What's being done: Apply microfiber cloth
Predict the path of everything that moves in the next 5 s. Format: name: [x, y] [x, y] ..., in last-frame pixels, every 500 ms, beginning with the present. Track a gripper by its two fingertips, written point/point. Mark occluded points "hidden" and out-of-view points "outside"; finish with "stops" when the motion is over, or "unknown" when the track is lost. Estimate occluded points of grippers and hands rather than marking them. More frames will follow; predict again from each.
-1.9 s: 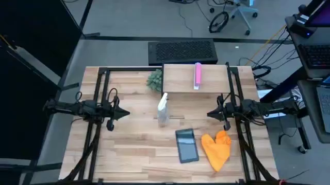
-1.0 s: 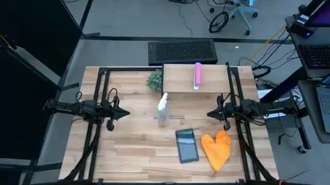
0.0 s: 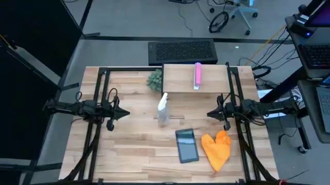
clear spray bottle: [163, 112] [163, 112] [163, 112] [163, 112] [163, 112] [163, 112] [163, 112] [167, 112] stops
left gripper: [130, 114]/[130, 113] [130, 113]/[130, 112] [130, 113]/[130, 112] [130, 111]/[130, 110] [129, 108]/[129, 107] [133, 110]/[133, 109] [153, 132]/[153, 130] [169, 143]/[170, 142] [177, 148]/[177, 146] [176, 151]/[176, 149] [178, 150]/[179, 148]
right gripper: [207, 114]/[207, 115] [207, 113]/[207, 115] [207, 112]/[207, 113] [206, 108]/[206, 110] [201, 112]/[201, 114] [196, 120]/[197, 122] [189, 141]/[192, 146] [190, 144]/[193, 150] [191, 146]/[194, 152] stops

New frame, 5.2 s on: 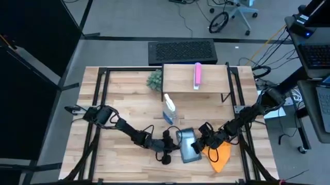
black tablet: [189, 145] [189, 143] [195, 133] [189, 117] [188, 125] [188, 122] [189, 118] [190, 128] [192, 134] [195, 121] [194, 110]
clear spray bottle: [170, 112] [170, 112] [170, 112] [171, 112] [170, 112] [170, 114] [170, 117] [171, 121] [173, 124] stops
left gripper: [180, 149]/[180, 147] [180, 148]/[180, 146] [163, 138]/[164, 137] [161, 118]/[161, 115] [166, 125]/[163, 115] [163, 125]/[161, 116] [161, 126]/[159, 117] [163, 130]/[162, 121] [164, 132]/[163, 125] [160, 127]/[160, 123] [164, 125]/[165, 113]
right gripper: [193, 145]/[197, 153] [195, 142]/[197, 146] [197, 134]/[198, 136] [188, 117]/[189, 119] [187, 125]/[188, 127] [188, 122]/[189, 124] [189, 119]/[190, 121] [191, 129]/[192, 131] [194, 135]/[195, 137] [197, 121]/[198, 123] [197, 112]/[197, 114]

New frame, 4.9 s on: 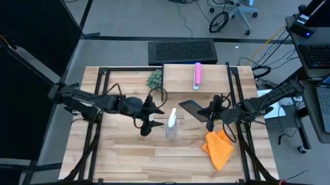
black tablet: [195, 110] [193, 110] [192, 110] [190, 110] [194, 107] [196, 113] [195, 113] [194, 111] [192, 99] [189, 101] [190, 112]
clear spray bottle: [172, 124] [172, 124] [173, 124] [174, 123] [175, 122] [176, 120] [175, 121] [174, 122] [173, 121] [170, 118] [166, 120]
left gripper: [164, 124]/[164, 113] [165, 126]/[166, 112] [171, 123]/[174, 109] [174, 123]/[178, 108] [174, 120]/[177, 105] [175, 120]/[177, 105] [175, 121]/[178, 106] [176, 123]/[179, 108] [175, 122]/[177, 107] [169, 120]/[167, 106] [159, 126]/[156, 113]
right gripper: [197, 112]/[197, 114] [195, 112]/[195, 114] [193, 111]/[194, 113] [192, 111]/[192, 113] [195, 108]/[196, 110] [197, 114]/[198, 116] [197, 114]/[198, 116] [197, 112]/[197, 114] [195, 100]/[195, 101] [193, 102]/[193, 103] [193, 112]/[193, 114]

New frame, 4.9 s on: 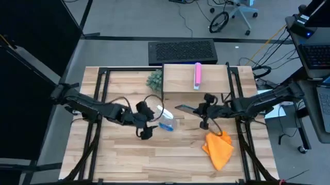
black tablet: [190, 110] [189, 118] [188, 125] [188, 128] [187, 128] [186, 128] [186, 124] [186, 122] [183, 120] [179, 118] [178, 117]
clear spray bottle: [167, 119] [165, 121] [164, 122] [162, 122] [161, 121] [160, 123] stops
left gripper: [158, 126]/[156, 113] [160, 127]/[157, 115] [161, 128]/[158, 116] [164, 127]/[159, 115] [166, 127]/[162, 115] [168, 130]/[164, 117] [164, 129]/[162, 115] [162, 127]/[160, 112] [164, 124]/[163, 110] stops
right gripper: [193, 111]/[193, 113] [192, 118]/[192, 120] [191, 125]/[191, 127] [191, 127]/[191, 129] [190, 127]/[190, 129] [189, 128]/[189, 129] [190, 124]/[190, 126] [190, 123]/[190, 125] [187, 121]/[187, 123] [183, 119]/[183, 121] [182, 118]/[182, 119]

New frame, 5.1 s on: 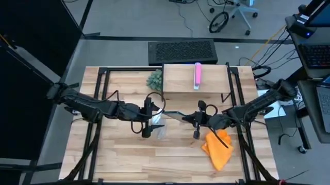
black tablet: [177, 117] [180, 104] [181, 99] [183, 102] [185, 107] [182, 124] [181, 129] [183, 127] [186, 125] [189, 122] [190, 121]
clear spray bottle: [158, 125] [158, 126] [158, 126] [158, 126] [157, 125] [158, 125] [159, 127] [161, 128] [162, 129] stops
left gripper: [165, 125]/[162, 109] [164, 127]/[162, 112] [164, 127]/[161, 114] [163, 124]/[161, 114] [159, 121]/[159, 108] [152, 126]/[151, 114] [153, 135]/[152, 124] [157, 139]/[156, 127] [157, 136]/[157, 124] [158, 134]/[158, 121] [158, 135]/[159, 121]
right gripper: [181, 118]/[181, 119] [183, 105]/[183, 107] [184, 100]/[184, 102] [187, 103]/[187, 105] [188, 109]/[188, 110] [187, 124]/[187, 125] [186, 129]/[186, 130] [188, 127]/[188, 128] [191, 125]/[191, 126] [194, 123]/[194, 124] [194, 122]/[194, 123]

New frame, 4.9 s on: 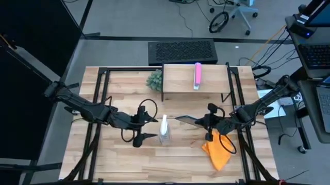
black tablet: [190, 121] [190, 121] [190, 121] [188, 120] [185, 119] [184, 114] [179, 107] [172, 105] [172, 106] [181, 105] [189, 111]
clear spray bottle: [164, 131] [164, 131] [165, 131] [166, 131] [167, 131] [168, 131] [168, 131] [168, 131] [168, 131] [163, 135] [160, 141]
left gripper: [158, 135]/[159, 121] [158, 136]/[158, 120] [161, 133]/[162, 116] [164, 132]/[165, 115] [167, 132]/[168, 115] [168, 132]/[170, 114] [169, 133]/[170, 115] [168, 132]/[169, 117] [168, 132]/[169, 117] [162, 130]/[163, 113] [152, 115]/[150, 98]
right gripper: [194, 122]/[194, 123] [194, 122]/[194, 123] [194, 121]/[194, 123] [192, 120]/[192, 122] [191, 120]/[191, 121] [189, 115]/[189, 117] [184, 108]/[184, 110] [177, 107]/[177, 109] [177, 107]/[177, 109] [185, 105]/[185, 107] [192, 112]/[192, 114]

